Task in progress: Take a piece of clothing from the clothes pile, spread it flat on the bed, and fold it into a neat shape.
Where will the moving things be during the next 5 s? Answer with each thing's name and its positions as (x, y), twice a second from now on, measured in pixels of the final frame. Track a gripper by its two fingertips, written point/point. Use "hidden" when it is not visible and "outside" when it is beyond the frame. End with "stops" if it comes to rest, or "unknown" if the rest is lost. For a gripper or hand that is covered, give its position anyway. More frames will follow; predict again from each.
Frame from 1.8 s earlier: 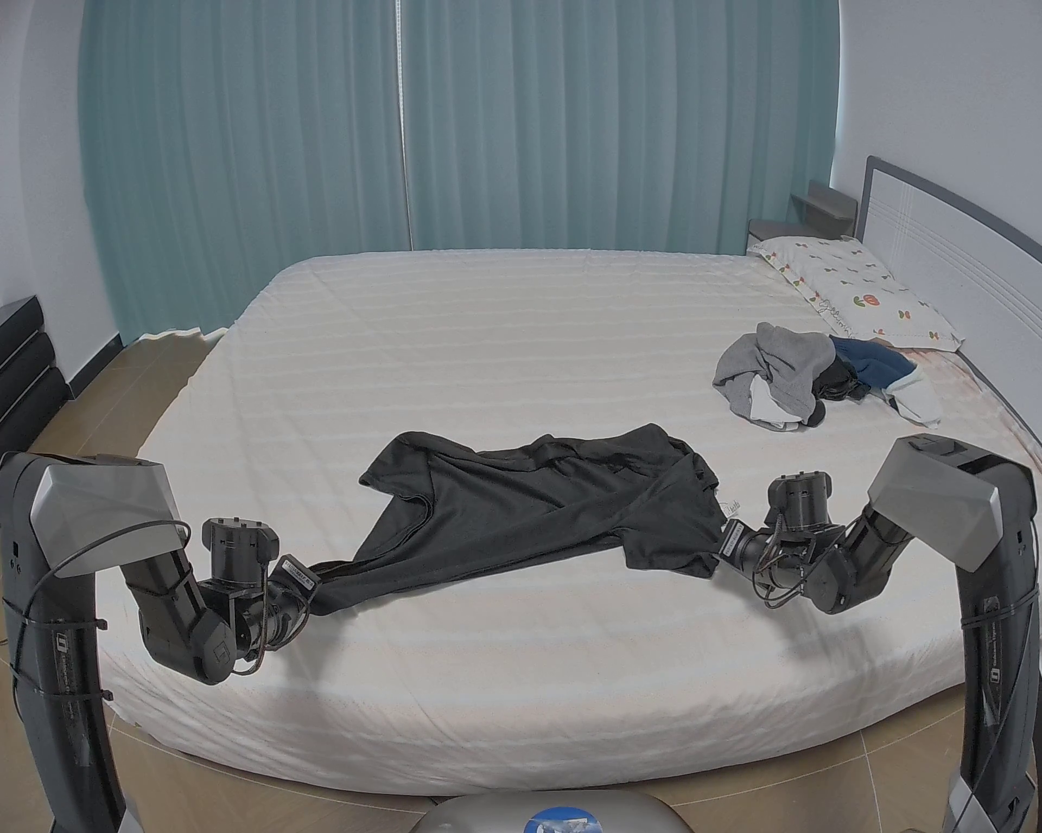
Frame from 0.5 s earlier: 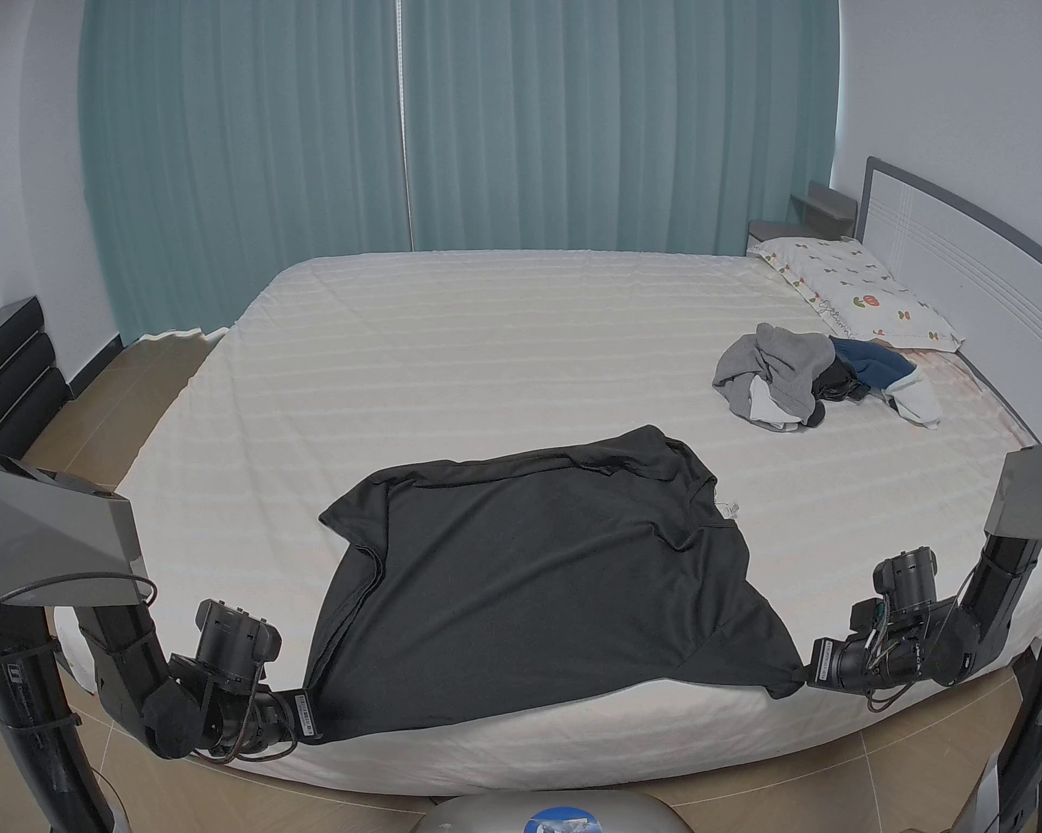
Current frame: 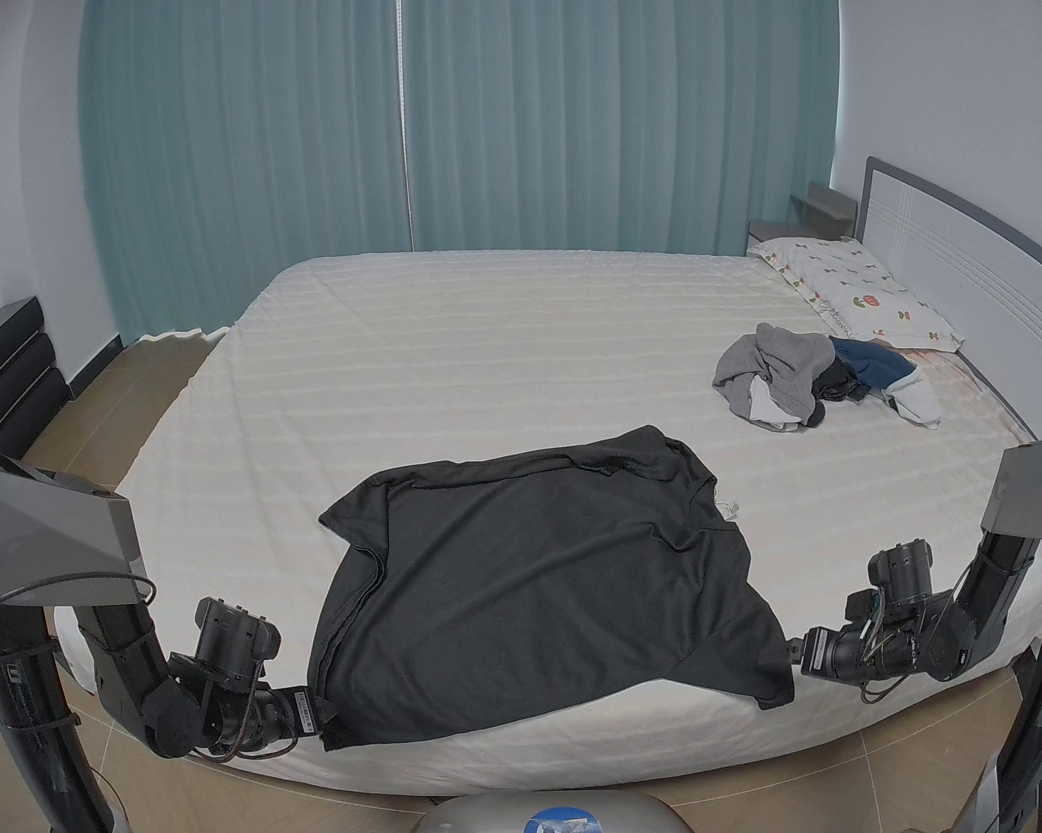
black T-shirt: (545, 584) (545, 584) (535, 583) (519, 582) (519, 594) (519, 594) (518, 588) (518, 582) (516, 579) (513, 575) (510, 571)
robot's left gripper: (275, 717)/(330, 711) (277, 678)/(339, 645) (293, 649)/(348, 606) (290, 626)/(337, 573) (282, 593)/(325, 537) (293, 534)/(333, 479) (297, 534)/(335, 485) (302, 530)/(336, 485) (315, 454)/(317, 451) (304, 404)/(306, 401) (299, 416)/(301, 414)
robot's right gripper: (765, 651)/(817, 664) (772, 526)/(802, 579) (775, 526)/(795, 583) (773, 530)/(793, 586) (772, 535)/(792, 591) stops

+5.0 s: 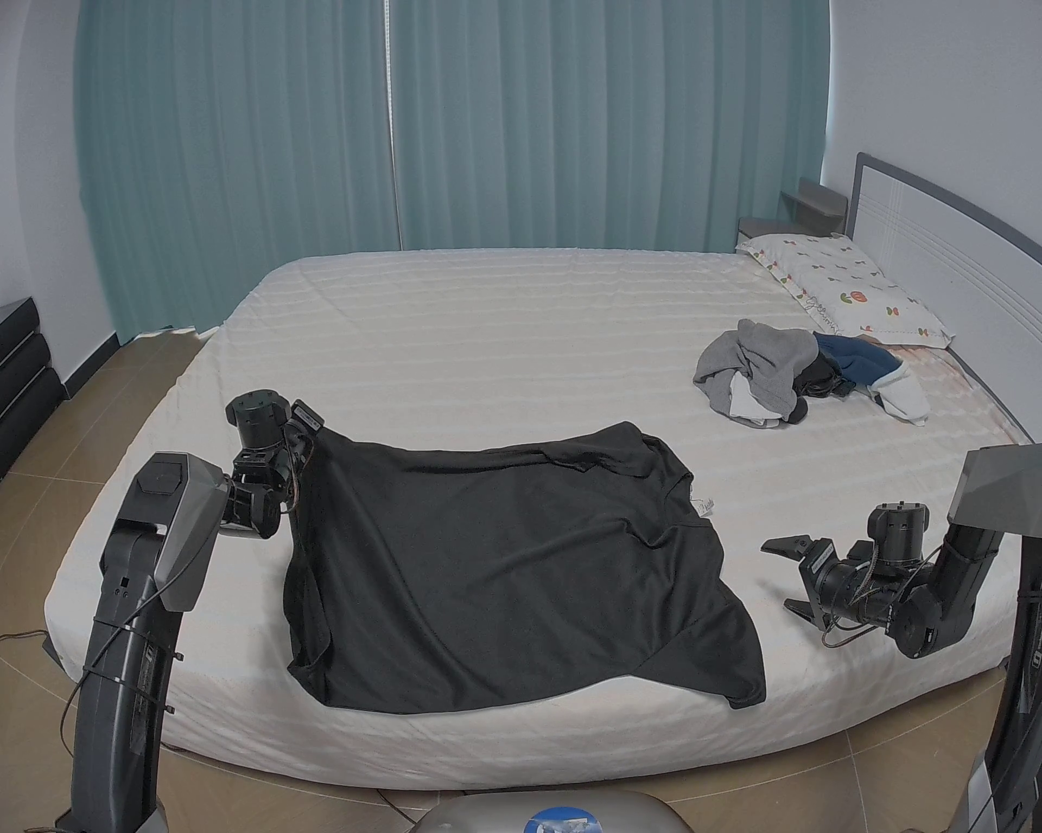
black T-shirt: (510, 571) (510, 573) (510, 573) (510, 573) (518, 573) (536, 578) (536, 578) (536, 578) (535, 576) (534, 570) (533, 567)
robot's left gripper: (299, 416)/(301, 414) (276, 466)/(312, 426) (258, 512)/(295, 468) (245, 564)/(277, 510) (242, 573)/(274, 519) (277, 630)/(319, 582) (311, 661)/(365, 622) (322, 679)/(384, 650) (329, 681)/(334, 680) (279, 665)/(283, 664) (274, 653)/(277, 653)
robot's right gripper: (767, 540)/(788, 595) (766, 541)/(787, 595) (766, 542)/(787, 596) (766, 542)/(787, 597) (766, 542)/(787, 596) (766, 542)/(787, 597) (766, 543)/(787, 597) (766, 542)/(787, 597) (766, 542)/(787, 596) (765, 563)/(798, 607) (733, 589)/(773, 627)

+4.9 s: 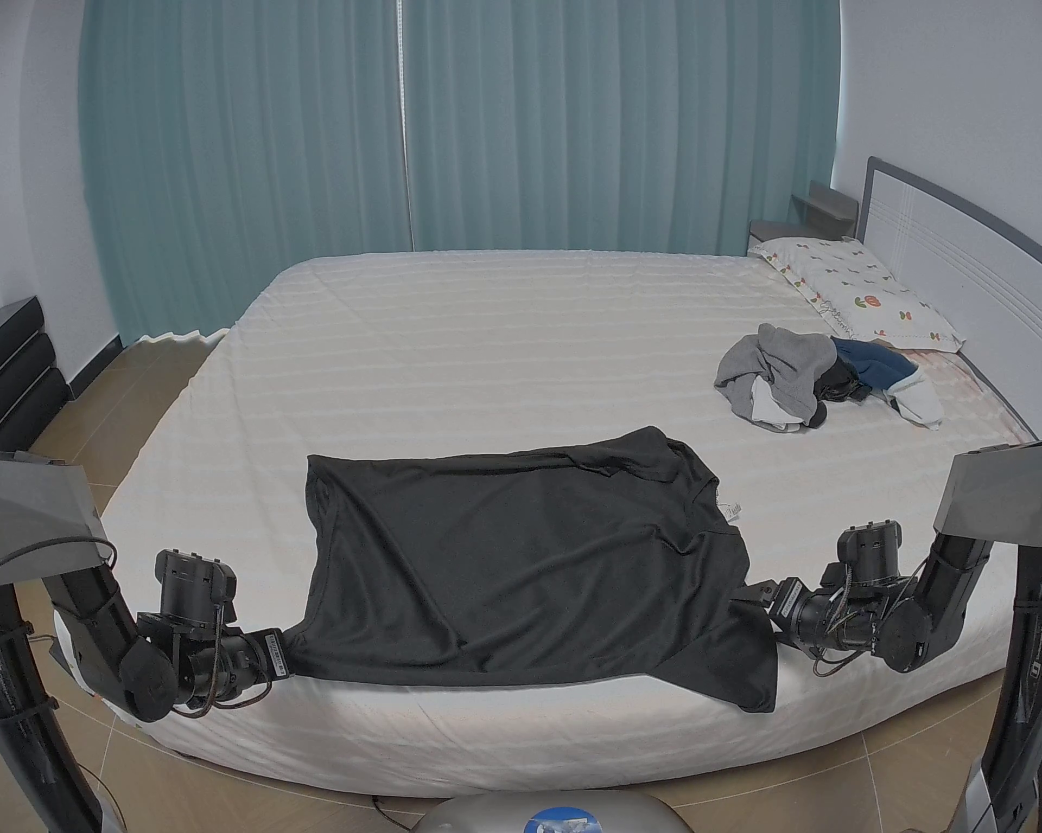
black T-shirt: (532, 568) (533, 561) (533, 554) (529, 547) (525, 543) (524, 542) (524, 542) (525, 542) (526, 548) (526, 563) (526, 578)
robot's left gripper: (274, 655)/(278, 654) (271, 649)/(275, 648) (273, 637)/(276, 636) (274, 633)/(278, 632) (277, 635)/(280, 634) (278, 639)/(281, 637) (278, 640)/(281, 639) (278, 640)/(282, 639) (275, 640)/(279, 639) (256, 628)/(260, 628) (246, 667)/(250, 667)
robot's right gripper: (737, 589)/(777, 627) (746, 599)/(759, 610) (754, 559)/(756, 561) (746, 526)/(749, 528) (737, 519)/(741, 522) (732, 510)/(771, 545) (718, 561)/(760, 590) (710, 578)/(742, 596) (749, 619)/(752, 620) (775, 662)/(777, 663) (775, 707)/(778, 708)

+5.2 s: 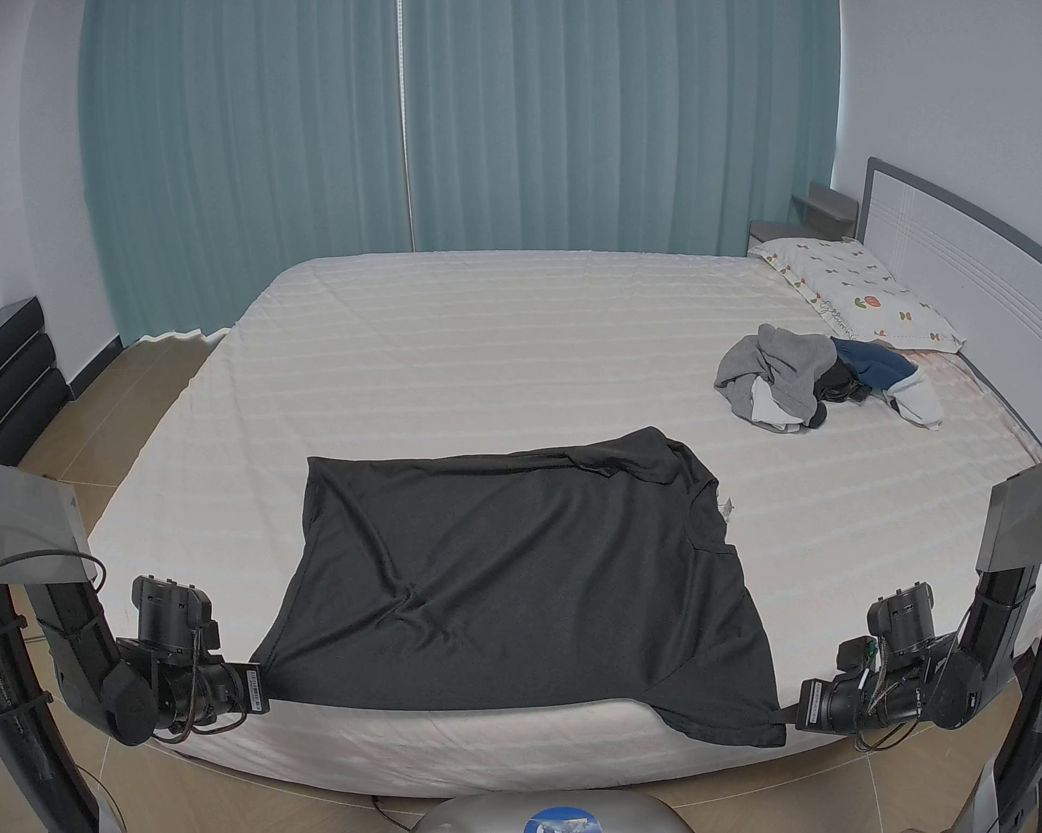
black T-shirt: (526, 584) (525, 598) (525, 612) (524, 622) stops
robot's left gripper: (248, 678)/(252, 678) (222, 671)/(293, 674) (235, 639)/(299, 622) (253, 634)/(311, 608) (268, 634)/(315, 593) (282, 639)/(322, 593) (284, 643)/(323, 596) (283, 645)/(322, 597) (283, 645)/(322, 598) (283, 647)/(322, 600) (281, 623)/(310, 566)
robot's right gripper: (773, 710)/(776, 711) (751, 647)/(797, 669) (756, 544)/(784, 591) (753, 545)/(777, 595) (708, 489)/(741, 540) (654, 445)/(698, 491) (635, 434)/(679, 478) (634, 452)/(678, 495) (633, 467)/(676, 508) (637, 390)/(670, 430) (677, 388)/(712, 428)

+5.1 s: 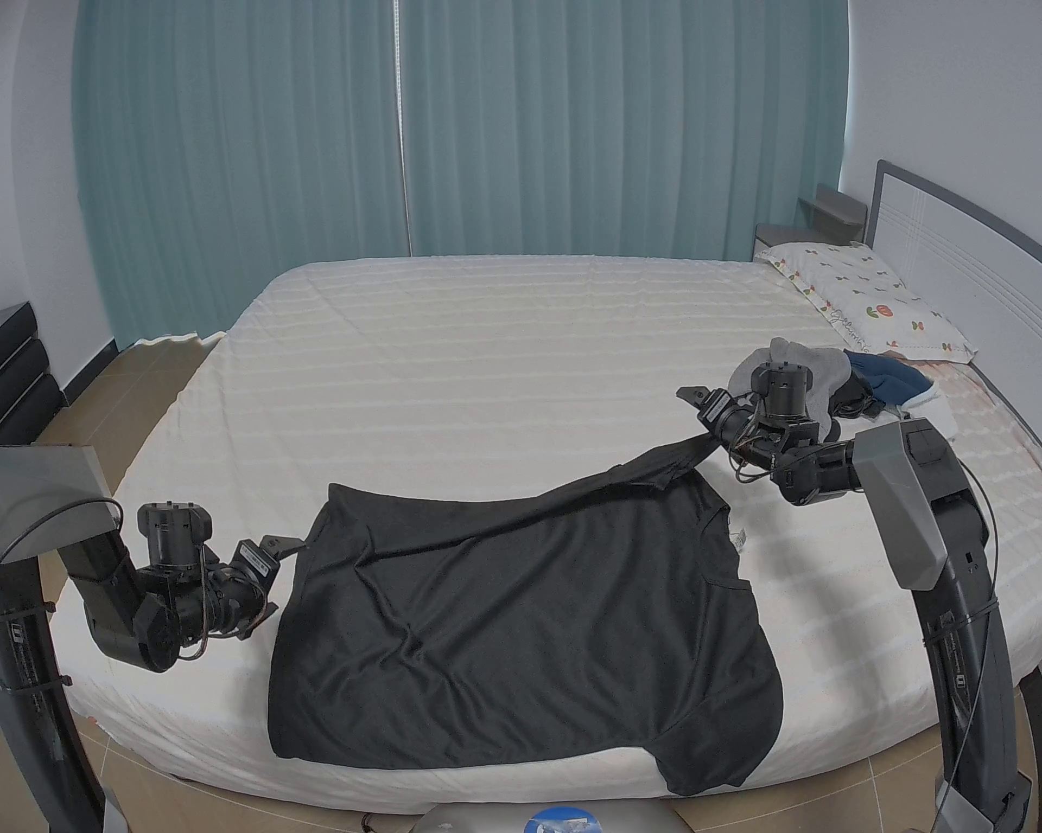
black T-shirt: (531, 625) (531, 625) (531, 626) (531, 626) (526, 615) (526, 613) (526, 612) (527, 608) (530, 601) stops
robot's left gripper: (275, 606)/(302, 547) (278, 543)/(308, 486) (313, 513)/(351, 465) (352, 507)/(373, 484) (319, 466)/(321, 463) (308, 465)/(310, 463) (300, 468)/(301, 465) (298, 469)/(300, 466) (298, 466)/(303, 457) (289, 491)/(320, 443) (283, 507)/(315, 456)
robot's right gripper: (688, 387)/(723, 428) (692, 388)/(727, 428) (685, 437)/(727, 469) (705, 438)/(746, 470) (700, 452)/(741, 484) (691, 458)/(732, 489) (705, 478)/(713, 484) (727, 442)/(729, 444) (727, 445)/(729, 447) (712, 438)/(752, 469) (731, 478)/(773, 513)

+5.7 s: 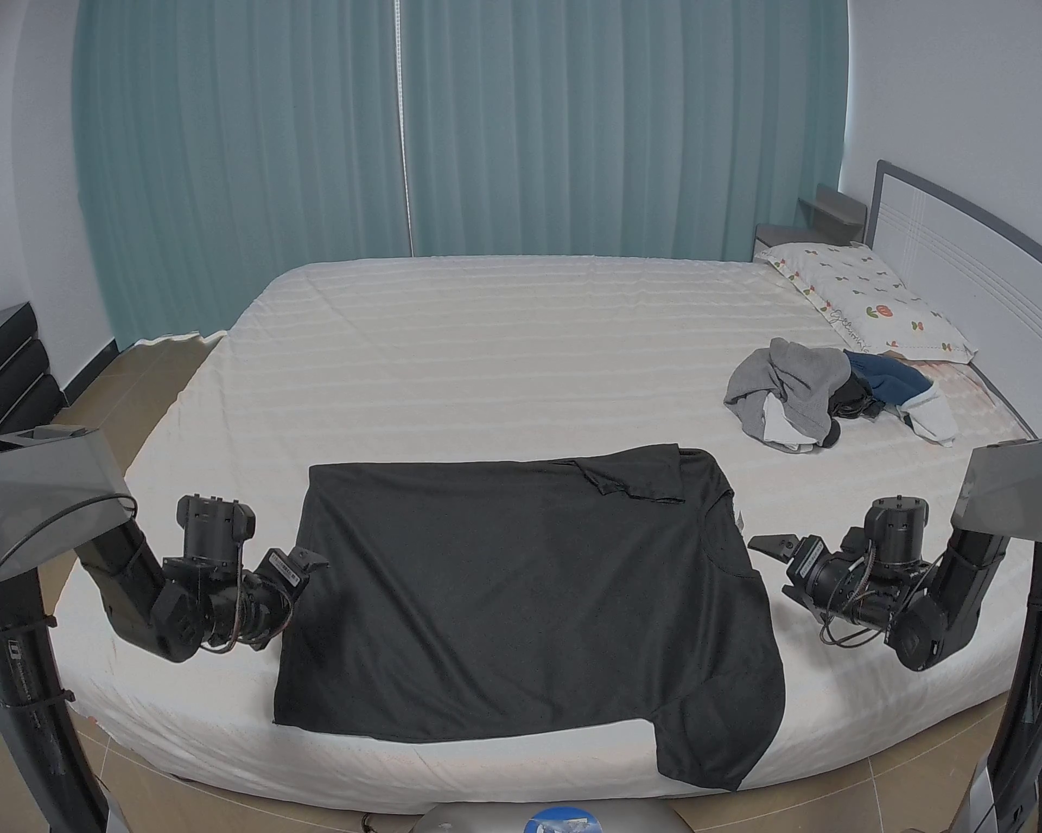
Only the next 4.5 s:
black T-shirt: (531, 599) (532, 583) (532, 568) stops
robot's left gripper: (284, 621)/(323, 564) (286, 660)/(331, 609) (283, 680)/(332, 634) (281, 690)/(327, 654) (281, 683)/(284, 681) stops
robot's right gripper: (754, 535)/(786, 580) (748, 575)/(778, 621) (748, 580)/(778, 625) (748, 582)/(779, 627) (749, 584)/(779, 629) (745, 595)/(779, 636) (737, 612)/(779, 637) (729, 630)/(775, 644) (758, 641)/(761, 641) (770, 649)/(773, 650)

